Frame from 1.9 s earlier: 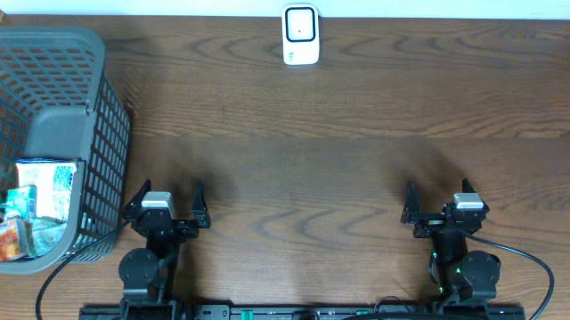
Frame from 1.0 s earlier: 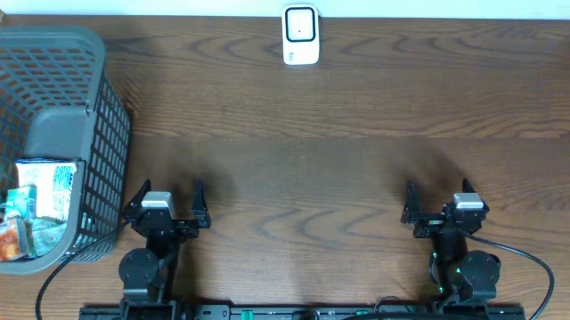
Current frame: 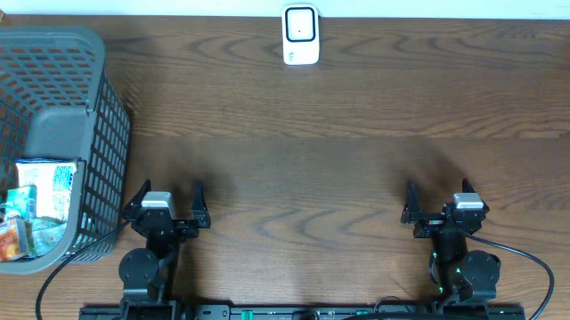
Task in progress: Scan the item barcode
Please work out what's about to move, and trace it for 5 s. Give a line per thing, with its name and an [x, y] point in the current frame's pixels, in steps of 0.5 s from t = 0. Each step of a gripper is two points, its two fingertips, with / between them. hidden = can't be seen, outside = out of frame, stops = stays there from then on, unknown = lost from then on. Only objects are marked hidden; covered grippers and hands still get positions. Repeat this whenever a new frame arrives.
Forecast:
robot's left gripper: [152, 183]/[199, 183] [152, 183]/[199, 183] [152, 183]/[199, 183] [152, 183]/[199, 183] [152, 183]/[199, 183] [161, 182]/[206, 184] [180, 168]/[222, 193] [155, 111]/[208, 129] [70, 79]/[131, 62] outside/[16, 72] outside/[28, 119]

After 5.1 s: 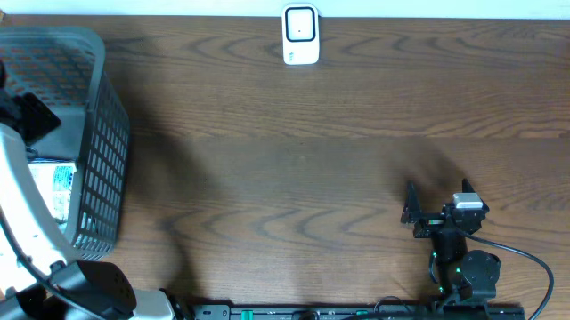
white snack bag with blue edges: [46, 194] [46, 194] [46, 194] [46, 194] [46, 194] [48, 192] [50, 191] [50, 190] [50, 190] [40, 174] [25, 148]
robot's left gripper: outside/[36, 127] outside/[41, 157] [33, 199]/[79, 180] [30, 201]/[73, 188] [40, 197]/[76, 188] [41, 178]/[43, 177] [2, 146]/[9, 142] [25, 179]/[70, 157] [45, 192]/[83, 180] [51, 183]/[53, 183] [3, 123]/[5, 122]

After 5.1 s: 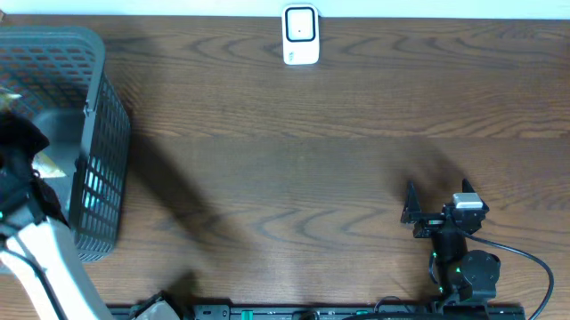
white snack bag with blue edges: [21, 142] [43, 107] [214, 189] [276, 227] [281, 231] [282, 232] [295, 222] [326, 172] [350, 126] [353, 131] [354, 132]
robot's left gripper: outside outside [158, 73]/[160, 73] [270, 131]/[291, 134] [240, 215]/[283, 221] [246, 221]/[287, 231] [279, 228]/[290, 230] [325, 161]/[328, 161] [337, 125]/[349, 124] [330, 120]/[347, 121] [214, 60]/[237, 59]

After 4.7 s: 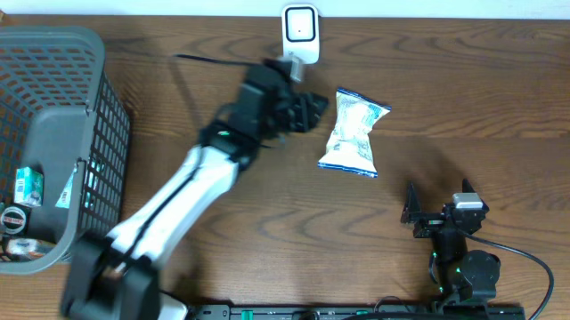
pale teal soft packet: [75, 188] [75, 188] [75, 188] [75, 188] [75, 188] [74, 188] [53, 167] [21, 130] [81, 62] [160, 56] [236, 96]
robot's left gripper: [305, 97]/[322, 97] [111, 63]/[138, 56] outside/[28, 100] [15, 170]/[51, 149] [43, 195]/[72, 174] [53, 193]/[80, 173] [74, 181]/[76, 180] [32, 152]/[33, 151] outside [239, 59]/[241, 59] [296, 114]/[297, 113]

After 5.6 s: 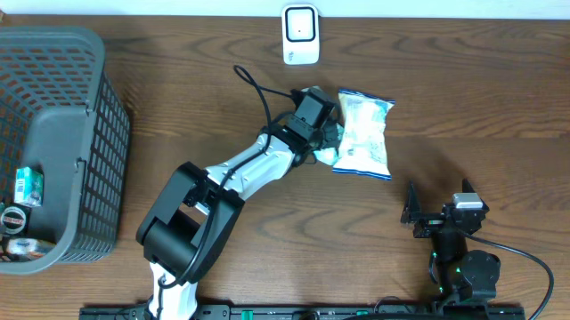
small teal tissue pack: [28, 187] [28, 187] [28, 187] [28, 187] [28, 187] [28, 187] [28, 187] [29, 187] [30, 187] [15, 118] [78, 38]
robot's left gripper: [324, 132]/[328, 131] [320, 124]/[324, 123] [225, 78]/[254, 75] outside/[18, 76] outside/[19, 133] outside/[46, 158] [7, 186]/[53, 170] [4, 187]/[45, 175] [32, 188]/[39, 186] outside [118, 22]/[121, 22]

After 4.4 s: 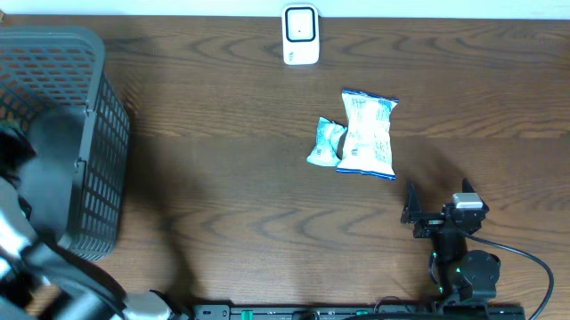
small teal tissue pack: [9, 140] [37, 30] [242, 70] [297, 118] [300, 130] [301, 133] stops
robot's left gripper: [8, 140]/[11, 138] [58, 25]/[61, 24] [249, 73]/[252, 73] [297, 118]/[300, 118] [293, 126]/[310, 126] [279, 106]/[312, 107] [85, 64]/[141, 51] outside/[4, 139] [3, 234]/[39, 195] [5, 259]/[32, 217] [21, 244]/[31, 225]

